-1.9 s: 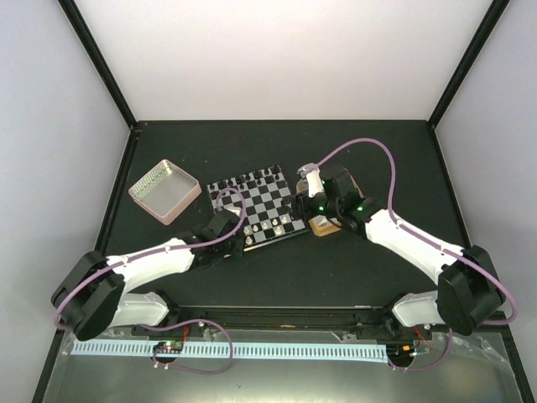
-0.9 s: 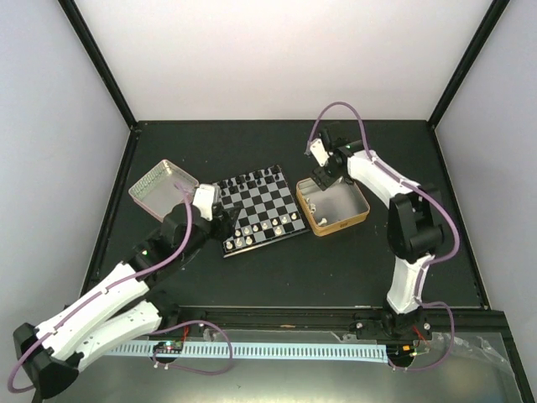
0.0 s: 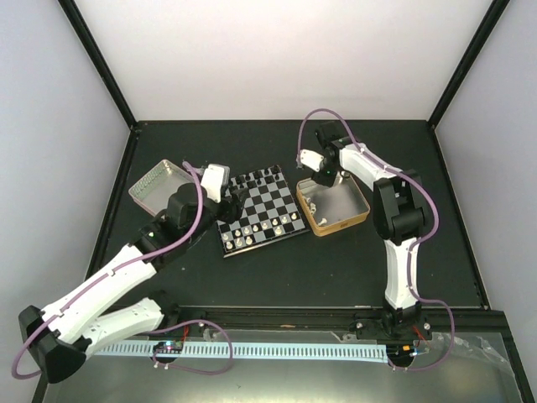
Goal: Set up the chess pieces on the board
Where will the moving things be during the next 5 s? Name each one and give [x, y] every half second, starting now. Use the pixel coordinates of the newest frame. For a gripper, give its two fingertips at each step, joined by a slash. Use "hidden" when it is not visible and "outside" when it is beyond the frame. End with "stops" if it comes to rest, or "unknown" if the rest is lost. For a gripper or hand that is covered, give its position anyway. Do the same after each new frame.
white chess piece: [312, 209] [316, 204] [320, 201] [321, 200] [320, 201] [319, 201] [321, 202] [325, 202] [312, 172] [287, 182] [286, 183]
tall white chess piece: [308, 201] [314, 198] [321, 196] [323, 196] hidden hidden hidden hidden hidden hidden hidden
white chess piece: [342, 175] hidden [331, 185] [333, 182] [334, 179] [333, 178] [333, 178] [333, 178] hidden hidden hidden
white chess piece: [323, 222] [315, 211] [316, 209] [317, 208] [317, 207] [317, 208] [318, 208] hidden hidden hidden hidden
left gripper: [248, 190]/[243, 208] [252, 187]/[247, 205] [251, 185]/[245, 203] [246, 185]/[241, 204] [244, 186]/[239, 205] [244, 186]/[239, 205] [245, 186]/[240, 205] [248, 186]/[243, 204] [272, 177]/[267, 192] [281, 165]/[277, 174] [286, 173]/[284, 179]
right gripper: [315, 181]/[326, 186] [334, 180]/[344, 186] [347, 178]/[356, 185] [348, 158]/[352, 168] [337, 167]/[339, 177] [323, 194]/[327, 203] [323, 195]/[327, 202] [324, 198]/[327, 202] [312, 175]/[314, 178] [288, 183]/[288, 188] [287, 183]/[286, 189]

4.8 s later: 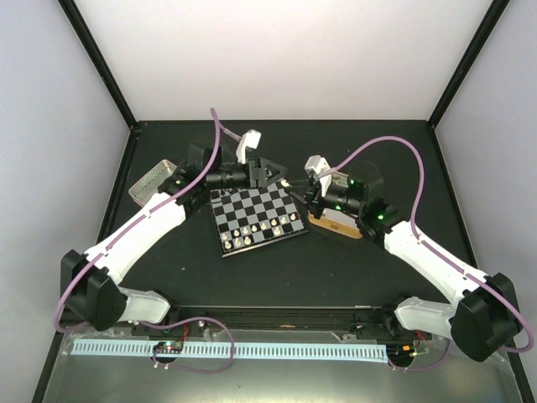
white chess piece: [285, 182] [288, 184] [283, 188] hidden hidden hidden hidden hidden [287, 228] stops
left gripper: [286, 169]/[284, 175] [287, 178]/[285, 183] [282, 185]/[281, 190] [281, 206]/[277, 212] [286, 224]/[282, 229] [290, 226]/[285, 231] [290, 225]/[285, 230] [292, 223]/[286, 229] [287, 205]/[280, 215] [276, 187]/[268, 200] [267, 181]/[261, 195]
right gripper: [286, 184]/[286, 189] [287, 183]/[286, 190] [296, 178]/[299, 190] [326, 178]/[329, 190] [344, 182]/[344, 192] [344, 184]/[345, 194] [344, 186]/[344, 195] [340, 188]/[341, 197] [334, 191]/[336, 200] [331, 197]/[335, 204] [330, 197]/[334, 202]

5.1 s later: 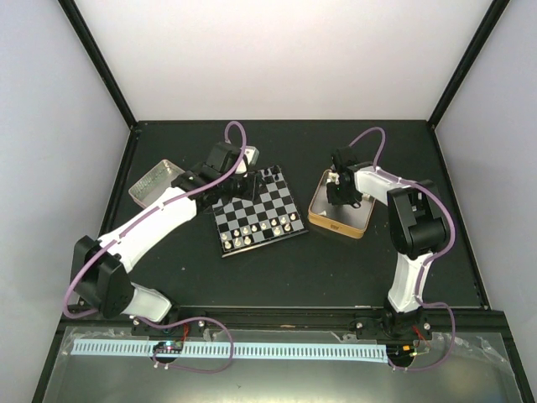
tall white chess piece: hidden hidden [304, 168] [286, 175] [282, 178] [278, 181] hidden hidden hidden hidden hidden
left gripper: [265, 180]/[259, 195] [271, 174]/[264, 187] [277, 169]/[269, 181] [281, 173]/[277, 181] [279, 175]/[276, 182] [277, 177]/[275, 183] [272, 193]/[269, 198] [271, 214]/[267, 219] [270, 230]/[264, 234] stops
right gripper: [330, 196]/[333, 201] [319, 184]/[321, 188] [304, 171]/[307, 175] [289, 174]/[288, 180] [291, 174]/[285, 182] [293, 174]/[282, 184] [304, 170]/[296, 183] [316, 168]/[314, 182] [325, 167]/[325, 182] stops

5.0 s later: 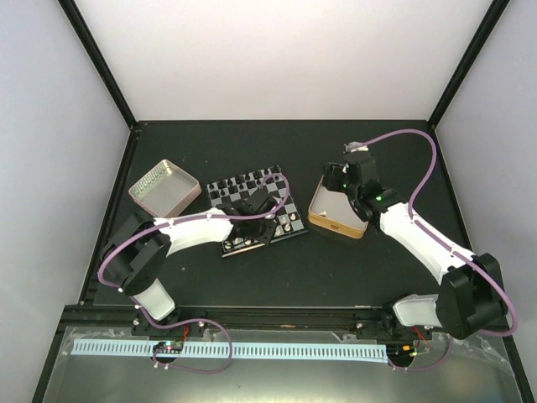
left gripper: [269, 230]/[264, 234] [267, 223]/[260, 230] [256, 205]/[251, 216] [248, 193]/[244, 205] [249, 192]/[245, 204] [250, 193]/[246, 204] [251, 193]/[246, 204] [251, 193]/[247, 204] [252, 194]/[248, 204] [253, 194]/[248, 204] [257, 192]/[253, 202]
right gripper: [326, 169]/[325, 183] [329, 172]/[328, 185] [332, 177]/[332, 187] [330, 178]/[332, 187] [329, 178]/[332, 186] [328, 180]/[332, 187] [328, 181]/[331, 189] [326, 184]/[329, 191] [324, 189]/[328, 196] [324, 193]/[328, 199] [322, 186]/[325, 190]

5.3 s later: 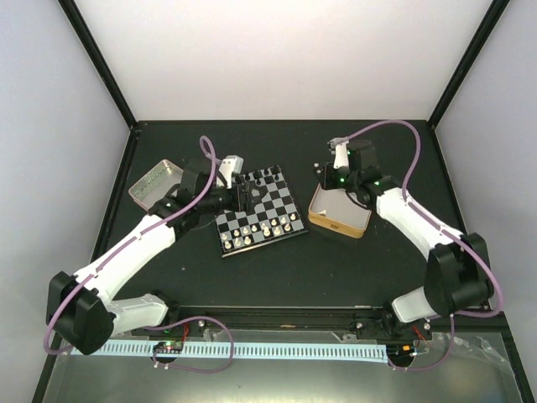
white chess piece: [317, 166] [281, 175] [281, 181] [278, 186] [268, 190] [260, 203] [259, 226] hidden hidden hidden hidden
left gripper: [267, 188]/[262, 199] [279, 176]/[276, 181] [281, 178]/[279, 183] [281, 180]/[279, 185] [269, 186]/[267, 191] [260, 200]/[258, 205] [259, 225]/[256, 230] [260, 230]/[257, 235] [276, 228]/[272, 233] [300, 223]/[296, 228] [300, 223]/[296, 228]
right gripper: [316, 166]/[318, 171] [284, 176]/[285, 180] [282, 181]/[282, 185] [282, 183]/[281, 188] [285, 175]/[282, 183] [291, 168]/[289, 179] [298, 163]/[304, 179] [301, 162]/[306, 178] [320, 167]/[322, 181] [350, 175]/[348, 186] [349, 176]/[347, 188]

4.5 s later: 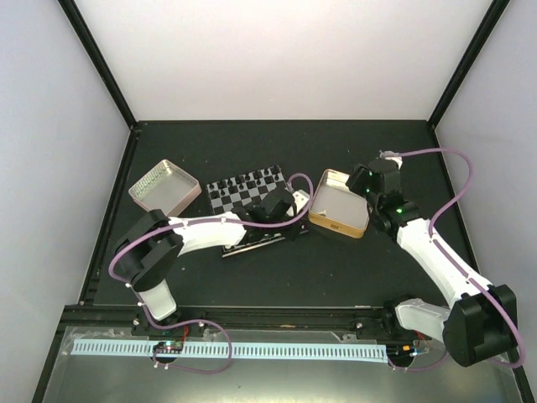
left gripper: [300, 223]/[296, 228] [300, 223]/[296, 228] [300, 222]/[295, 228] [298, 218]/[293, 224] [292, 215]/[285, 222] [274, 221]/[268, 228] [272, 226]/[265, 232] [270, 229]/[264, 235] [270, 230]/[265, 235] [270, 230]/[265, 235] [269, 222]/[263, 229]
right gripper: [350, 175]/[348, 186] [349, 176]/[347, 188] [348, 177]/[347, 189] [347, 177]/[345, 189] [345, 177]/[344, 189] [343, 178]/[342, 190] stops

